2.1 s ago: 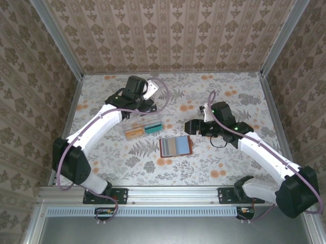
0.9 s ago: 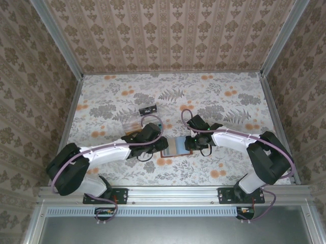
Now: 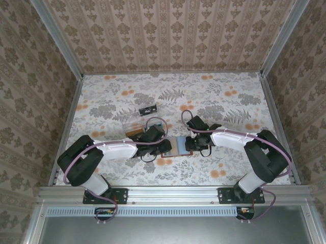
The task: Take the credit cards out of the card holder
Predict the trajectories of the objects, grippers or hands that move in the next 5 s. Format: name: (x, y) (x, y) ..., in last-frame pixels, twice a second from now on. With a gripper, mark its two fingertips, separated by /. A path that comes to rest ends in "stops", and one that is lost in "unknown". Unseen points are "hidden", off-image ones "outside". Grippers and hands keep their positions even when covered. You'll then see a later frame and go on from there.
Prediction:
robot's left gripper: (165, 149)/(169, 147) (169, 148)/(175, 146) (176, 144)/(182, 143) (178, 144)/(185, 142) (182, 145)/(188, 144) (169, 143)/(169, 143) (165, 148)/(165, 148) stops
robot's right gripper: (188, 148)/(191, 148) (188, 148)/(191, 148) (190, 143)/(194, 143) (193, 138)/(199, 139) (193, 139)/(199, 139) (184, 140)/(188, 140) (178, 146)/(180, 146) (176, 146)/(178, 147) (176, 147)/(176, 147) (179, 145)/(179, 145) (176, 145)/(178, 146)

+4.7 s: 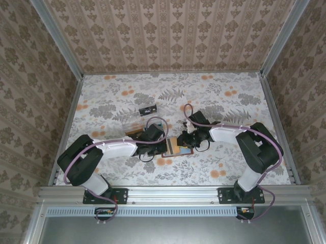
gold card with black stripe: (173, 146) (173, 146) (178, 144) (183, 142) (184, 132) (178, 120) (176, 118) (175, 118) (175, 118) hidden hidden
robot's left gripper: (165, 149)/(165, 149) (165, 149)/(165, 149) (165, 149)/(165, 149) (164, 148)/(165, 148) (162, 130)/(168, 126) (164, 124)/(168, 121) (169, 123)/(171, 120) (172, 119)/(173, 118) (169, 122)/(169, 122) (148, 127)/(148, 127) (139, 135)/(139, 135)
robot's right gripper: (177, 145)/(179, 146) (175, 145)/(178, 146) (180, 145)/(180, 145) (187, 140)/(187, 140) (189, 132)/(189, 132) (183, 119)/(184, 119) (182, 118)/(182, 118) (181, 119)/(181, 119) (179, 119)/(186, 124) (182, 119)/(192, 123) (183, 121)/(193, 125)

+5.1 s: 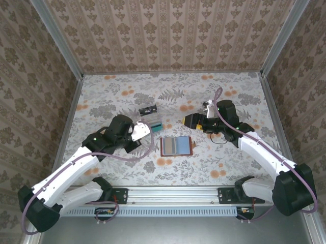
robot's left gripper: (138, 135)/(138, 135) (135, 136)/(135, 136) (136, 134)/(136, 134) (136, 133)/(136, 133) (135, 134)/(135, 134) (134, 132)/(135, 135) (132, 129)/(133, 134) (130, 125)/(132, 132) (129, 124)/(132, 130) (128, 122)/(132, 131) (126, 118)/(132, 129)

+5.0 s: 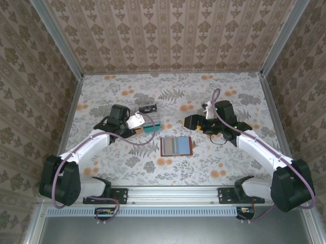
robot's left gripper: (126, 118)/(132, 129) (116, 106)/(134, 116) (113, 117)/(128, 117) (133, 138)/(145, 136) (153, 146)/(162, 144) (162, 146)/(170, 145) (163, 146)/(171, 145) (163, 146)/(171, 144) (163, 147)/(170, 146) (167, 146)/(175, 145) (174, 143)/(182, 142)
robot's right gripper: (183, 123)/(194, 127) (179, 129)/(191, 131) (175, 132)/(188, 132) (182, 139)/(189, 139) (188, 145)/(192, 145) stops

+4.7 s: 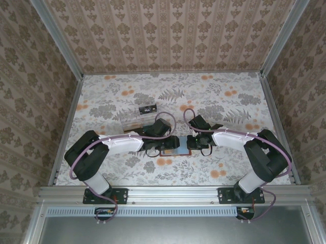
robot's left gripper: (169, 145)/(177, 144) (178, 142)/(186, 141) (180, 145)/(187, 143) (178, 143)/(184, 142) (165, 146)/(165, 146) stops
robot's right gripper: (189, 147)/(191, 147) (191, 146)/(193, 146) (193, 139)/(196, 139) (192, 138)/(195, 138) (183, 142)/(185, 142) (177, 144)/(179, 144) (175, 145)/(177, 146) (175, 145)/(176, 146) (175, 146)/(177, 146) (177, 146)/(177, 146) (179, 143)/(181, 144)

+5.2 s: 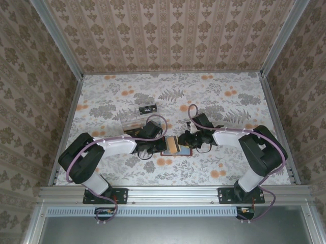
second gold card with black stripe: (173, 144) (173, 144) (177, 144) (182, 144) (185, 136) (187, 123) (188, 116) (188, 114) (186, 115) (170, 117) (149, 124)
robot's left gripper: (164, 148)/(165, 148) (165, 148)/(165, 148) (164, 148)/(164, 148) (163, 148)/(163, 148) (157, 140)/(164, 137) (175, 119)/(178, 116) (180, 115)/(181, 113) (183, 115)/(183, 114) (183, 114)/(183, 114) (166, 115)/(166, 115) (143, 125)/(144, 125)
robot's right gripper: (178, 143)/(181, 145) (177, 145)/(179, 146) (180, 146)/(180, 146) (185, 146)/(185, 146) (191, 137)/(191, 138) (194, 120)/(194, 120) (193, 118)/(193, 118) (193, 116)/(193, 116) (191, 115)/(197, 120) (195, 121)/(205, 125) (196, 122)/(208, 125)

